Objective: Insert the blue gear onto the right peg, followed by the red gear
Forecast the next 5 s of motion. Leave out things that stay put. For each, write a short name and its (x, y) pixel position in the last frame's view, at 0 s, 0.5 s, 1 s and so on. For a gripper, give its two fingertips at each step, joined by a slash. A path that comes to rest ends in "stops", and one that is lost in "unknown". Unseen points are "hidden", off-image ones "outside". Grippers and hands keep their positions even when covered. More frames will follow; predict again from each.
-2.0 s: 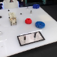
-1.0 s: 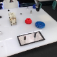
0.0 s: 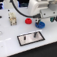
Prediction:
blue gear: (40, 25) (40, 25) (40, 25) (40, 25) (41, 25) (41, 25) (43, 24) (44, 22) (43, 24) (41, 25) (40, 26)
gripper: (36, 26)/(50, 24) (34, 31)/(48, 29) (34, 30)/(48, 29) (34, 30)/(48, 28) (33, 29)/(47, 27) (33, 29)/(47, 27) (36, 28)/(45, 27) (39, 24)/(48, 23) (38, 22)/(49, 21) (35, 23)/(47, 22) (29, 29)/(43, 27)

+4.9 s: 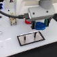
blue gear: (40, 26) (39, 28) (37, 30) (36, 32) (36, 32) (36, 33) (36, 34) (35, 36) stops
gripper: (30, 28)/(44, 26) (26, 33)/(39, 32) (25, 36)/(38, 34) (25, 35)/(38, 34) (25, 35)/(39, 34) (25, 37)/(38, 35) (25, 38)/(38, 37) (25, 42)/(37, 40) (24, 42)/(40, 39) (24, 36)/(43, 33) (26, 28)/(43, 26)

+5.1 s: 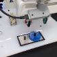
red gear: (28, 21) (28, 21) (28, 21) (28, 21) (29, 21) (30, 20) (31, 18) (32, 18) (34, 20) (35, 25) (36, 29)
gripper: (25, 27)/(42, 25) (21, 23)/(36, 21) (20, 23)/(34, 21) (18, 24)/(32, 23) (18, 24)/(32, 23) (22, 24)/(29, 23) (24, 20)/(31, 19) (24, 19)/(32, 18) (25, 22)/(34, 21) (27, 27)/(36, 27) (28, 32)/(37, 31)

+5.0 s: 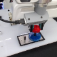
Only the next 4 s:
red gear: (36, 29) (36, 31) (36, 31) (36, 31) (36, 31) (36, 31) (36, 32) (36, 34) (35, 34)
gripper: (28, 32)/(37, 31) (28, 34)/(36, 33) (27, 34)/(36, 33) (27, 35)/(36, 33) (27, 34)/(36, 33) (28, 35)/(37, 34) (27, 36)/(36, 35) (27, 38)/(35, 37) (27, 39)/(36, 38)

